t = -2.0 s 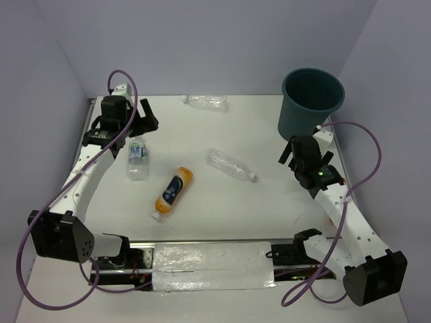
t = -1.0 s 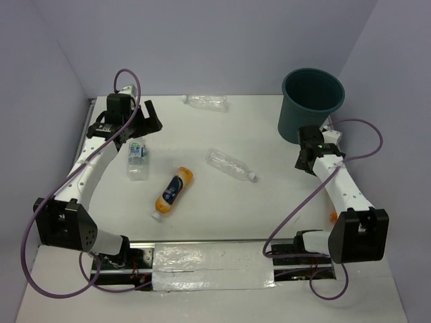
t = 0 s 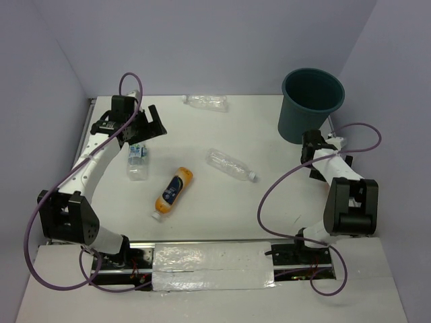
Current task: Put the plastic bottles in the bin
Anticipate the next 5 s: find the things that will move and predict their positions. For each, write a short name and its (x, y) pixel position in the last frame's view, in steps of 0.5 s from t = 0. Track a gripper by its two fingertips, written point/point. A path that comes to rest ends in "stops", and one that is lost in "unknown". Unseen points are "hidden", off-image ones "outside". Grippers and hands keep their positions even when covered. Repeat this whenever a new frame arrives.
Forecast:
orange drink bottle: (339, 201) (339, 201) (339, 201) hidden hidden (325, 159) (323, 123) (336, 72) (327, 57) (325, 57) hidden
robot's left gripper: (145, 138)/(165, 131) (144, 138)/(165, 131) (144, 138)/(165, 131) (146, 137)/(166, 130) (146, 138)/(166, 130) (146, 138)/(166, 130) (143, 138)/(163, 131) (137, 132)/(159, 125) (134, 130)/(156, 122) (133, 130)/(155, 122) (130, 133)/(152, 125)
robot's right gripper: (328, 181)/(349, 185) (326, 186)/(348, 189) (324, 188)/(347, 190) (329, 190)/(351, 194) (336, 191)/(345, 192) (328, 164)/(340, 166) (318, 102)/(332, 104) (328, 50)/(345, 52) (318, 41)/(333, 42) (320, 40)/(333, 43) (303, 45)/(328, 49)

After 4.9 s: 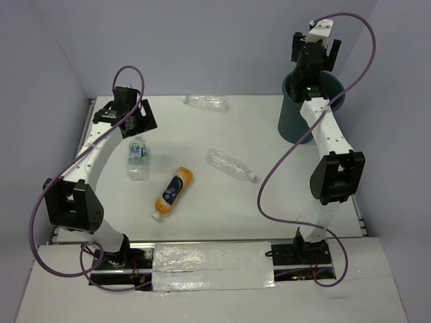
orange drink bottle: hidden (322, 96) (320, 105) (319, 106) (320, 106) (319, 103) hidden (323, 104) (322, 105) (317, 107) (315, 108)
long clear bottle: (231, 166) (231, 166) (231, 166) (231, 166) (230, 166) (234, 119) hidden hidden hidden (317, 106) (317, 106)
robot's left gripper: (130, 134)/(152, 126) (122, 131)/(145, 123) (122, 143)/(145, 134) (126, 145)/(148, 136) (125, 145)/(147, 136) (125, 146)/(147, 138) (126, 142)/(148, 133) (127, 140)/(150, 132) (126, 140)/(148, 131) (115, 139)/(138, 130) (114, 141)/(137, 132)
robot's right gripper: (306, 46)/(331, 51) (262, 67)/(291, 65) (231, 156)/(252, 149) (225, 167)/(243, 157) (224, 169)/(234, 163) (233, 98)/(249, 95) (313, 49)/(329, 57) (307, 62)/(327, 72) (286, 51)/(310, 59) (208, 73)/(231, 77) (196, 103)/(212, 116)

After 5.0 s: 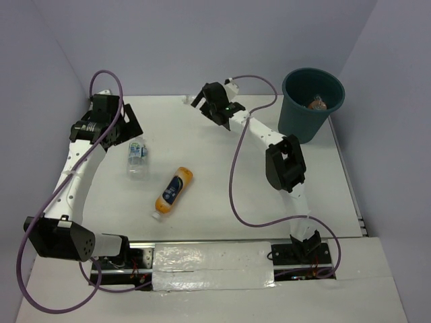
small clear bottle: (205, 102) (205, 102) (205, 102) (205, 102) (205, 102) (205, 102) (205, 102) (204, 92) (224, 60) (307, 58) (319, 78)
robot's left gripper: (114, 141)/(137, 131) (116, 145)/(139, 136) (118, 147)/(141, 138) (120, 148)/(143, 139) (122, 148)/(144, 140) (122, 149)/(144, 140) (122, 149)/(144, 140) (123, 149)/(145, 140) (126, 151)/(148, 143) (130, 148)/(151, 139) (131, 149)/(152, 140)
robot's right gripper: (196, 103)/(212, 115) (196, 102)/(206, 118) (204, 94)/(212, 110) (205, 93)/(211, 109) (206, 95)/(211, 112) (210, 93)/(213, 110) (212, 97)/(213, 108) (210, 93)/(215, 103) (215, 42)/(226, 50) (333, 34)/(351, 43) (316, 66)/(331, 72)

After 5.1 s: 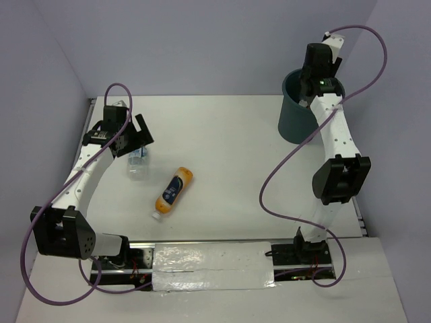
small clear bottle: (313, 84) (301, 100) (298, 103) (298, 103) (298, 103) (298, 103) (298, 103) hidden hidden hidden (300, 104)
orange bottle with navy label: (173, 192) (173, 192) (173, 192) (173, 192) (173, 192) (181, 179) (244, 81) (330, 58) hidden hidden (314, 84)
robot's left gripper: (130, 149)/(151, 140) (129, 149)/(150, 140) (113, 152)/(135, 141) (105, 152)/(127, 139) (107, 152)/(128, 139) (107, 152)/(128, 139) (107, 152)/(128, 140) (107, 153)/(128, 140) (109, 154)/(130, 141) (110, 153)/(130, 141) (112, 158)/(133, 148)
robot's right gripper: (312, 73)/(326, 78) (300, 58)/(326, 66) (189, 141)/(213, 138) (170, 173)/(190, 180) (165, 182)/(183, 191) (170, 185)/(180, 190) (221, 86)/(235, 89) (326, 44)/(339, 53) (315, 69)/(333, 82) (306, 38)/(330, 51) (198, 106)/(222, 103)

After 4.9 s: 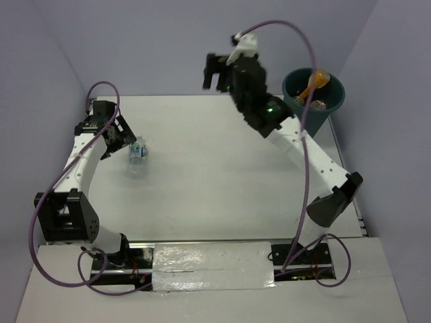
water bottle with blue-green label: (137, 158) (137, 158) (141, 155) (165, 128) (175, 120) (176, 120) (182, 120) (290, 89) (319, 76) (312, 78) (305, 78)
robot's left gripper: (110, 154)/(130, 143) (122, 164)/(142, 155) (132, 171)/(147, 166) (161, 138)/(174, 136) (172, 139)/(182, 137) (173, 139)/(183, 137) (170, 139)/(184, 137) (153, 119)/(170, 116) stops
robot's right gripper: (207, 69)/(234, 68) (204, 124)/(227, 122) (204, 127)/(227, 126) (186, 115)/(207, 113) (172, 103)/(192, 106) (171, 96)/(182, 99) (179, 92)/(187, 94) (295, 57)/(305, 62) (351, 41)/(360, 48) (330, 58)/(338, 64) (309, 56)/(326, 66)

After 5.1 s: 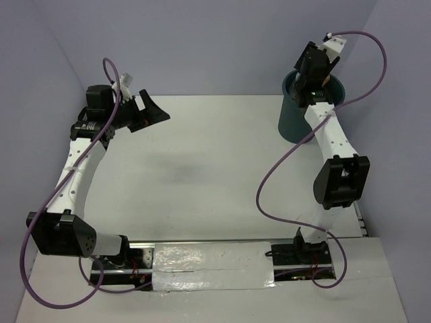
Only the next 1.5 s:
robot's left gripper: (153, 122)/(169, 116) (153, 122)/(169, 116) (153, 122)/(169, 116) (144, 114)/(162, 107)
robot's right gripper: (309, 57)/(322, 64) (312, 72)/(317, 75) (317, 37)/(334, 47) (308, 59)/(335, 69)

